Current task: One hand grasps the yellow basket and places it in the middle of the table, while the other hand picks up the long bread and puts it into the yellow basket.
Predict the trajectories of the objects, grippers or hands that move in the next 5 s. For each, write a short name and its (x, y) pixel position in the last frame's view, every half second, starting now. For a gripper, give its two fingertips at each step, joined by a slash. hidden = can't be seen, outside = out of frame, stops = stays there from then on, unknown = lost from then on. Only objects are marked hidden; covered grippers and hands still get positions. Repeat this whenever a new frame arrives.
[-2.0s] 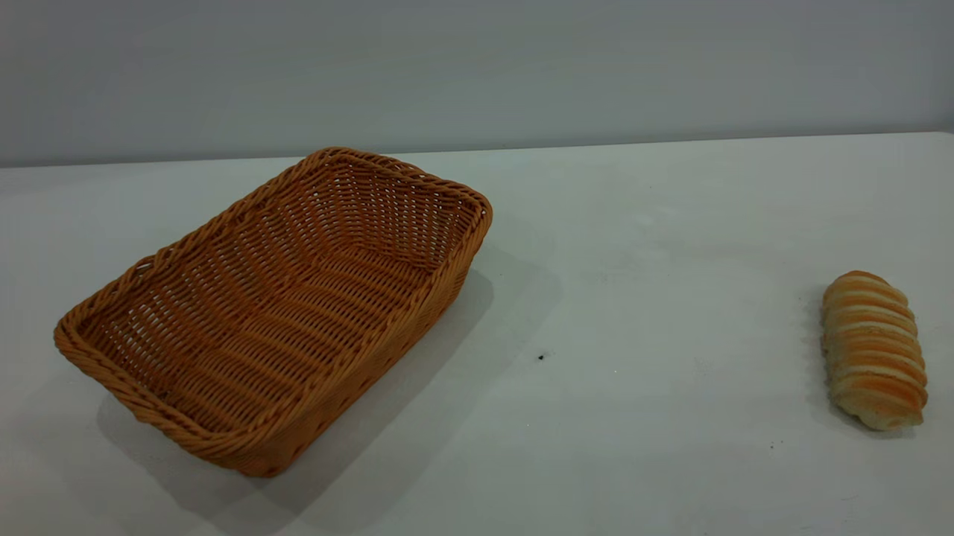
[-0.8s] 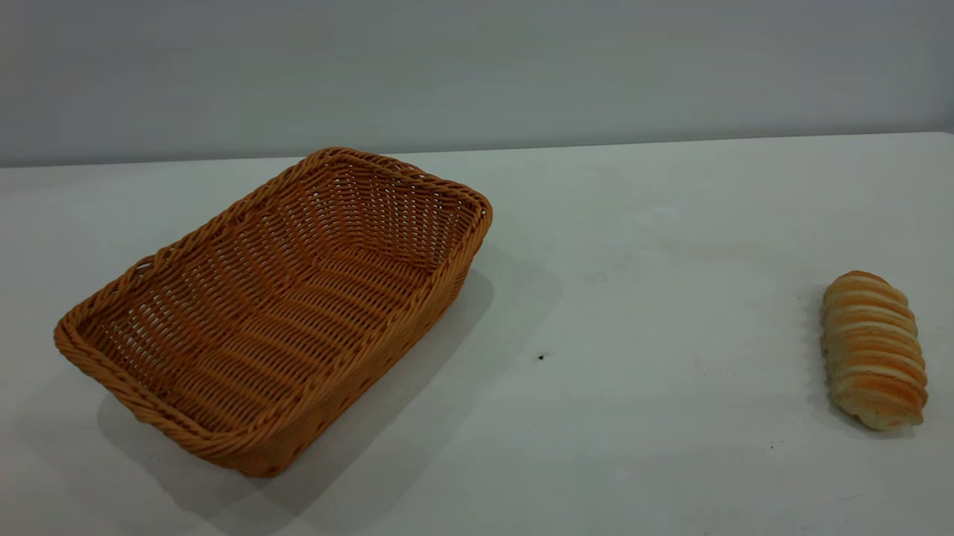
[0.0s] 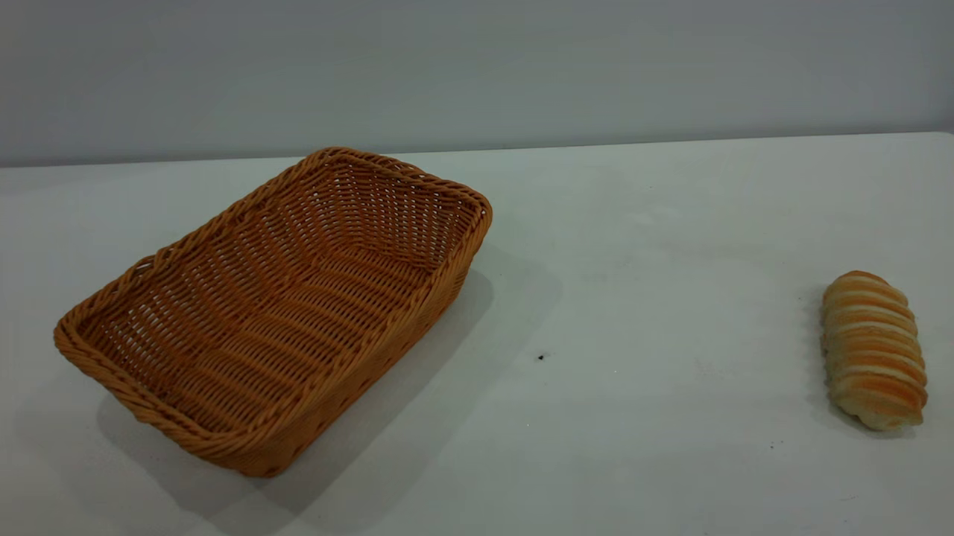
yellow-brown wicker basket: (276, 311) (276, 311) (276, 311) (276, 311) (276, 311) (276, 311) (280, 311) (306, 312) (339, 313) (411, 280) (470, 269)
robot's left gripper: outside outside outside outside outside/(65, 283) (30, 383)/(127, 343) (64, 401)/(153, 363) (109, 411)/(162, 386) (146, 386)/(164, 377) (228, 298)/(241, 290) (285, 290)/(297, 283)

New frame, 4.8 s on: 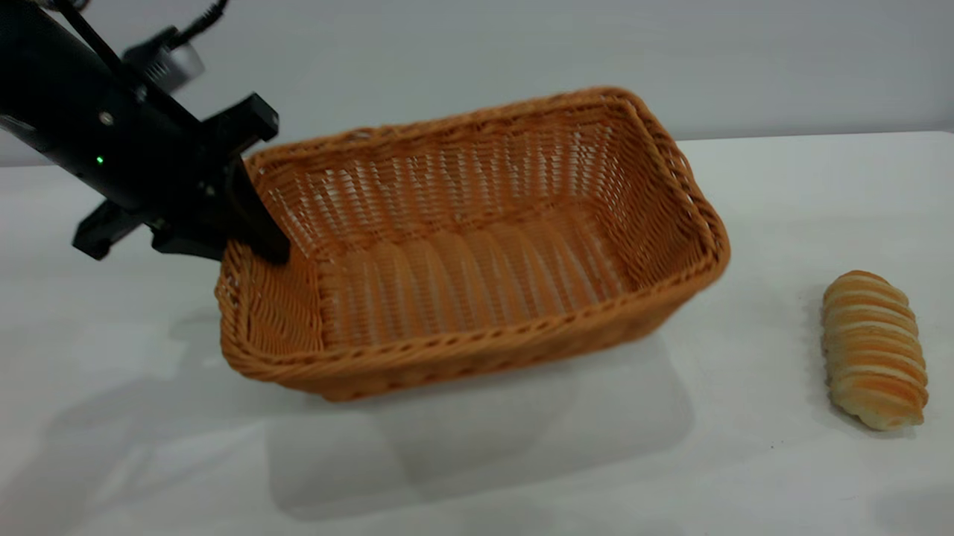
yellow-brown wicker basket: (468, 247) (473, 303) (477, 359) stops
robot's left gripper: (269, 261)/(282, 254) (295, 322)/(306, 316) (293, 342)/(315, 333) (271, 346)/(333, 321) (246, 300)/(303, 286) (235, 217)/(291, 203) (212, 121)/(270, 102) (189, 54)/(248, 31) (196, 48)/(254, 20) (199, 61)/(256, 31) (199, 63)/(256, 33)
robot's right gripper: outside outside outside outside (889, 249)/outside (866, 279)/(951, 274) (826, 309)/(901, 306) (846, 330)/(919, 327) (850, 344)/(920, 341) (854, 353)/(903, 352) (884, 352)/(892, 351)

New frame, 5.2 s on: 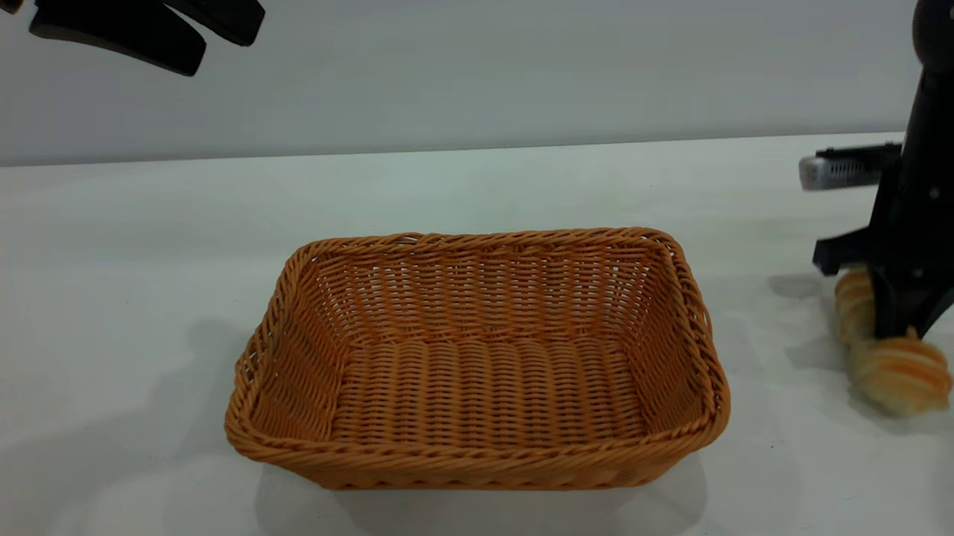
long ridged bread: (890, 342) (896, 145) (674, 144) (604, 240) (563, 320) (568, 374) stops
robot's left gripper: (199, 63)/(256, 33) (198, 58)/(255, 29) (177, 56)/(232, 42) outside outside outside outside outside outside outside outside
robot's right gripper: (894, 339)/(901, 339) (904, 138)/(911, 137) (681, 138)/(687, 136) (604, 229)/(610, 227) (563, 305)/(569, 302) (551, 338)/(590, 317) (559, 296)/(600, 269) (627, 86)/(676, 54) outside outside outside

